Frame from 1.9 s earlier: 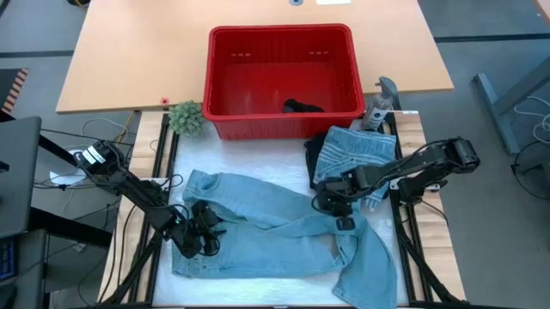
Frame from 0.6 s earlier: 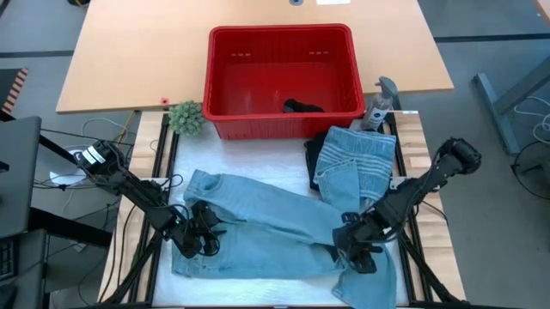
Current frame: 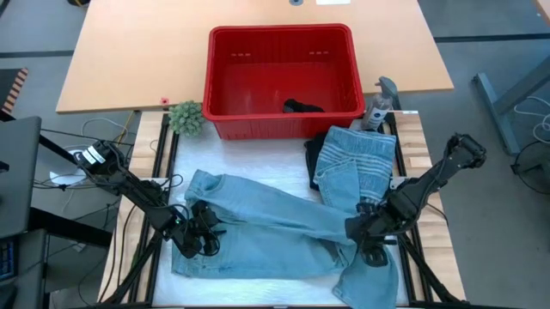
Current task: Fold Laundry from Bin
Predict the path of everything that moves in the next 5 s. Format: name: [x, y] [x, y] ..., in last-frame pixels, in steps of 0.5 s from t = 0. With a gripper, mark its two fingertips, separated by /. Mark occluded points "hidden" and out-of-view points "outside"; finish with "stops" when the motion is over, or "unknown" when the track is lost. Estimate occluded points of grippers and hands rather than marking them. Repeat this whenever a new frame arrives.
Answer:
robot's left gripper: [223, 222]/[226, 232] [223, 222]/[226, 232] [223, 222]/[226, 232] [223, 222]/[226, 231] [224, 216]/[226, 226] [229, 216]/[233, 225] [236, 245]/[238, 251] [240, 258]/[241, 259] [223, 282]/[223, 282] [237, 264]/[237, 264] [247, 260]/[247, 260]
robot's right gripper: [362, 251]/[359, 236] [356, 233]/[354, 219] [330, 224]/[329, 210] [315, 220]/[314, 207] [317, 225]/[316, 211] [315, 228]/[315, 215] [313, 231]/[312, 217] [313, 229]/[312, 216] [312, 216]/[313, 202] [310, 226]/[310, 213] [307, 228]/[306, 215]

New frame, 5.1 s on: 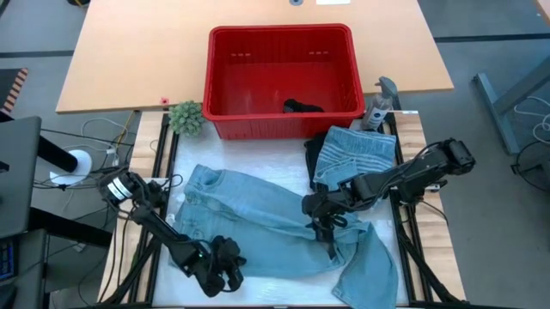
light blue jeans: [282, 233] [275, 241] [274, 242] [274, 242] [274, 241] [275, 237] stops
robot's left gripper: [245, 264]/[245, 264] [228, 284]/[228, 284] [226, 286]/[226, 286] [227, 285]/[227, 285] [226, 283]/[226, 283] [226, 283]/[226, 283] [228, 285]/[228, 285] [233, 237]/[233, 237] [223, 180]/[223, 180] [228, 186]/[228, 186] [215, 187]/[215, 187]
robot's right gripper: [306, 228]/[305, 214] [297, 219]/[300, 206] [301, 211]/[304, 199] [304, 215]/[305, 207] [306, 203]/[306, 202] [311, 165]/[312, 165] [305, 167]/[307, 160] [307, 165]/[311, 153] [332, 182]/[335, 170] [336, 188]/[339, 178] [335, 189]/[341, 181]

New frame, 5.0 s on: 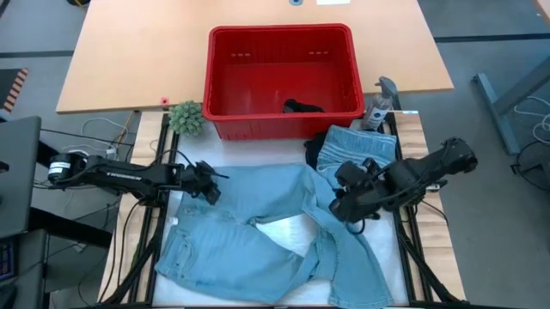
light blue jeans: [274, 234] [273, 233] [273, 233] [273, 233] [274, 233] [275, 232] [267, 221] [270, 215] stops
robot's right gripper: [335, 189]/[341, 181] [347, 216]/[357, 208] [359, 232]/[370, 223] [359, 238]/[368, 230] [359, 245]/[366, 238] [362, 228]/[362, 227] [352, 161]/[352, 161] [354, 140]/[355, 140] [374, 111]/[374, 111] [370, 123]/[370, 122] [372, 133]/[377, 128]

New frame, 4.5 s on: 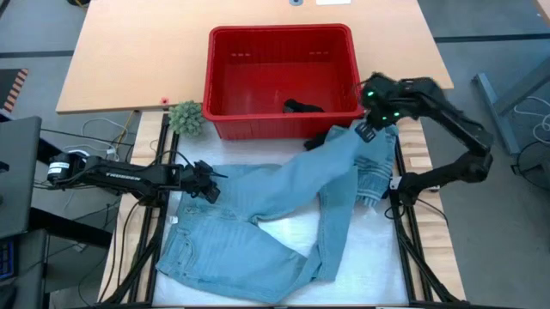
robot's right gripper: [370, 123]/[370, 122] [372, 133]/[377, 128] [384, 128]/[393, 124] [369, 196]/[375, 193] [330, 258]/[335, 252] [323, 237]/[329, 234] [317, 231]/[329, 225] [319, 237]/[331, 233] [328, 233]/[329, 232] [332, 251]/[333, 249] [369, 278]/[370, 275]

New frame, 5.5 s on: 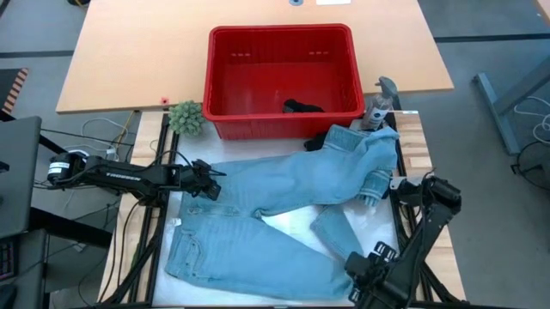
light blue jeans: [279, 217] [279, 217] [279, 217] [279, 217] [277, 218] [280, 225] [280, 225] [276, 221] [270, 215] [266, 212] [263, 211]
robot's left gripper: [213, 184]/[213, 185] [213, 185]/[213, 185] [213, 185]/[213, 185] [212, 184]/[213, 185] [214, 186]/[215, 186] [240, 188]/[240, 189] [235, 198]/[235, 198] [223, 190]/[223, 190] [204, 183]/[204, 183] [227, 162]/[227, 164] [251, 183]/[248, 196]
robot's right gripper: [362, 275]/[369, 263] [322, 246]/[326, 232] [318, 236]/[322, 224] [318, 226]/[319, 226] [322, 241]/[322, 241] [349, 259]/[349, 258] [345, 252]/[345, 251] [344, 253]/[344, 252] [341, 246]/[341, 245] [335, 237]/[335, 236] [317, 229]/[317, 229]

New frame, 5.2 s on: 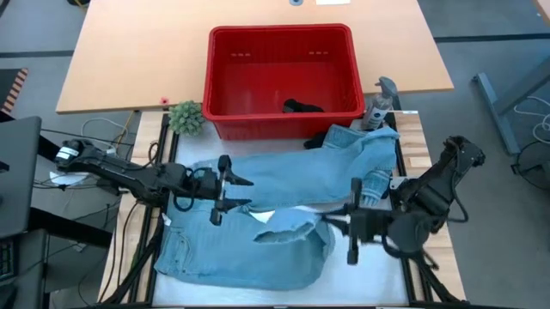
robot's left gripper: [254, 185]/[252, 200] [255, 190]/[253, 206] [258, 193]/[256, 209] [258, 192]/[257, 208] [258, 188]/[258, 203] [257, 183]/[258, 199] [259, 187]/[259, 201] [259, 187]/[259, 188] [258, 191]/[258, 201] [256, 167]/[260, 189] [258, 160]/[264, 182]
robot's right gripper: [316, 216]/[316, 215] [313, 199]/[314, 198] [309, 195]/[309, 194] [305, 188]/[305, 187] [299, 177]/[299, 176] [298, 177]/[298, 176] [292, 178]/[292, 177] [300, 159]/[300, 158] [304, 137]/[304, 136] stops

